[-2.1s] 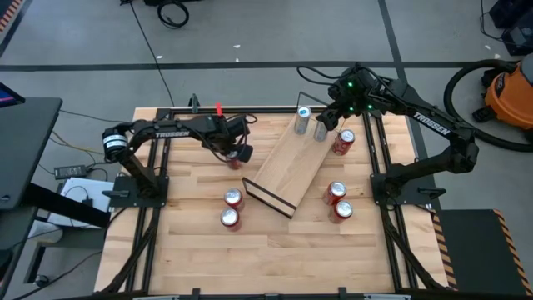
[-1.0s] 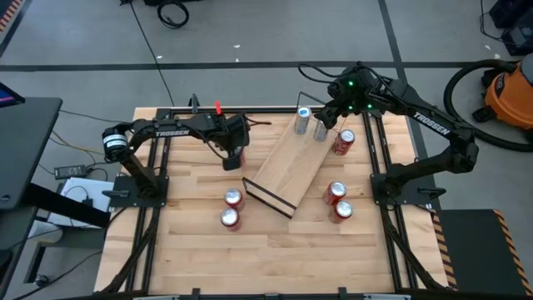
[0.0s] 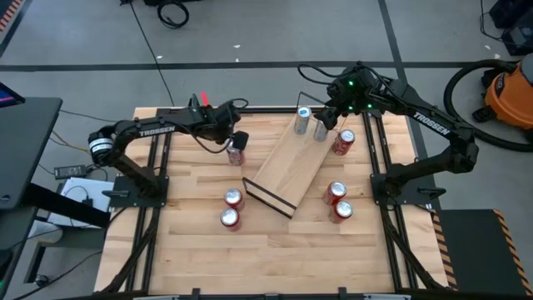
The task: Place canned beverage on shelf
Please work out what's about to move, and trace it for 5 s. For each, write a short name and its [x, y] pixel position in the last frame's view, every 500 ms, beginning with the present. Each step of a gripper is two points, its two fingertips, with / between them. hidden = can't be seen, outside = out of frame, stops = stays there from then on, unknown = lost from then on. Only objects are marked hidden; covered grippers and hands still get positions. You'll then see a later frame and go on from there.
red soda can: [236, 155] [236, 155] [236, 155] [238, 153] [246, 144] [254, 134] [275, 129] [285, 139] [286, 137] [286, 133] [285, 130]
robot's left gripper: [225, 138]/[241, 142] [228, 134]/[246, 137] [229, 143]/[248, 147] [227, 151]/[246, 155] [232, 148]/[244, 154] [248, 127]/[253, 140] [273, 118]/[276, 133] [285, 128]/[286, 143] [283, 128]/[286, 143] [280, 131]/[283, 146] [275, 127]/[277, 142]
robot's right gripper: [313, 117]/[324, 105] [312, 114]/[322, 102] [310, 114]/[321, 102] [311, 114]/[321, 102] [310, 114]/[321, 102] [310, 114]/[321, 102] [316, 117]/[327, 106] [318, 117]/[330, 106] [318, 116]/[331, 105] [317, 134]/[325, 122] [301, 141]/[305, 125]

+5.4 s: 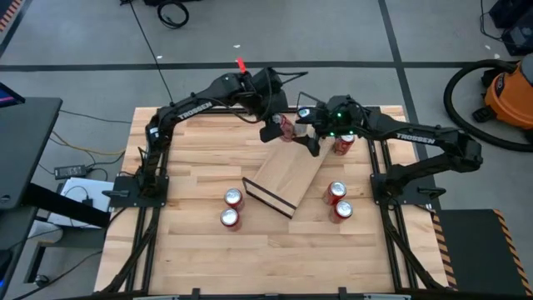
red soda can: [284, 127] [285, 127] [285, 127] [286, 127] [286, 127] [290, 124] [297, 126] [300, 135] [302, 142] [295, 144] [291, 144]
robot's left gripper: [280, 118]/[283, 133] [283, 115]/[285, 131] [284, 115]/[285, 132] [288, 116]/[289, 133] [288, 116]/[289, 133] [285, 106]/[287, 127] [277, 99]/[281, 120] [275, 118]/[277, 134] [263, 124]/[268, 138] stops
robot's right gripper: [291, 138]/[295, 122] [283, 134]/[289, 117] [278, 133]/[283, 119] [277, 136]/[282, 119] [278, 135]/[282, 120] [282, 133]/[287, 118] [288, 141]/[293, 127] [292, 140]/[301, 127] [291, 146]/[302, 135] [285, 147]/[297, 138] [282, 146]/[295, 136]

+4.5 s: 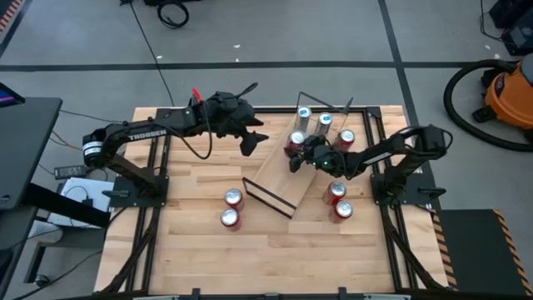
robot's right gripper: [285, 147]/[297, 138] [282, 146]/[295, 136] [283, 144]/[297, 132] [289, 140]/[302, 127] [293, 150]/[306, 135] [297, 145]/[309, 130] [294, 147]/[305, 133] [307, 143]/[319, 128] [330, 154]/[343, 143] [339, 147]/[352, 136] [339, 143]/[351, 131]

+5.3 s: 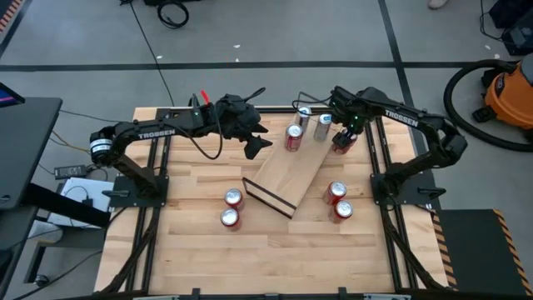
red soda can: [343, 142] [341, 146] [342, 146] [341, 148] [339, 148] [327, 152] [318, 158] [311, 156] stops
robot's right gripper: [341, 145]/[353, 132] [337, 144]/[348, 131] [336, 145]/[347, 133] [339, 155]/[349, 143] [343, 154]/[350, 142] [331, 161]/[335, 147] [319, 165]/[323, 150] [317, 159]/[314, 143] [319, 159]/[315, 139] [319, 157]/[324, 136] [304, 148]/[323, 137]

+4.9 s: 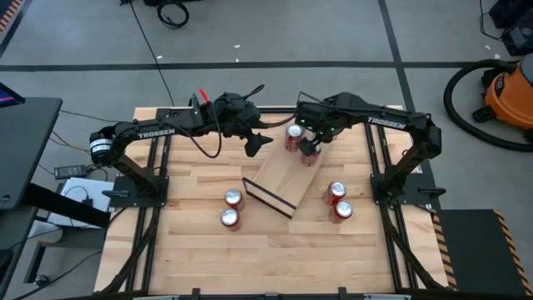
robot's left gripper: [269, 127]/[273, 140] [268, 129]/[272, 142] [266, 131]/[270, 144] [267, 131]/[270, 144] [267, 131]/[270, 144] [266, 131]/[270, 144] [266, 131]/[270, 144] [266, 131]/[270, 143] [266, 131]/[270, 143] [256, 147]/[258, 157] [243, 160]/[246, 172]
robot's right gripper: [308, 149]/[325, 136] [302, 150]/[321, 139] [301, 155]/[319, 145] [301, 157]/[318, 147] [305, 162]/[315, 149] [315, 162]/[311, 146] [318, 162]/[313, 143] [321, 156]/[320, 136] [318, 154]/[320, 133] [325, 154]/[331, 133] [321, 159]/[331, 140]

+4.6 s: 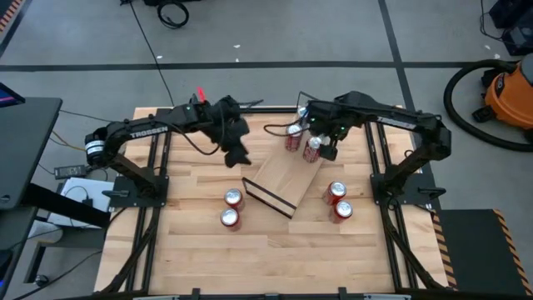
red soda can: [334, 193] [334, 193] [334, 193] [335, 194] [335, 194] [336, 195] [333, 192] [330, 189] [327, 186] [320, 181] [312, 176]
robot's left gripper: [249, 154]/[252, 164] [246, 156]/[251, 167] [255, 155]/[264, 159] [254, 157]/[261, 162] [244, 146]/[249, 152] [241, 140]/[246, 147] [237, 143]/[243, 150] [237, 143]/[243, 150] [237, 143]/[243, 150] [238, 142]/[243, 150] [235, 147]/[240, 155]
robot's right gripper: [324, 151]/[332, 131] [323, 166]/[334, 148] [329, 187]/[344, 172] [326, 191]/[343, 178] [331, 187]/[348, 175] [327, 195]/[345, 183] [330, 198]/[347, 186] [330, 200]/[343, 188] [328, 194]/[333, 178] [309, 186]/[308, 168] [305, 178]/[300, 161]

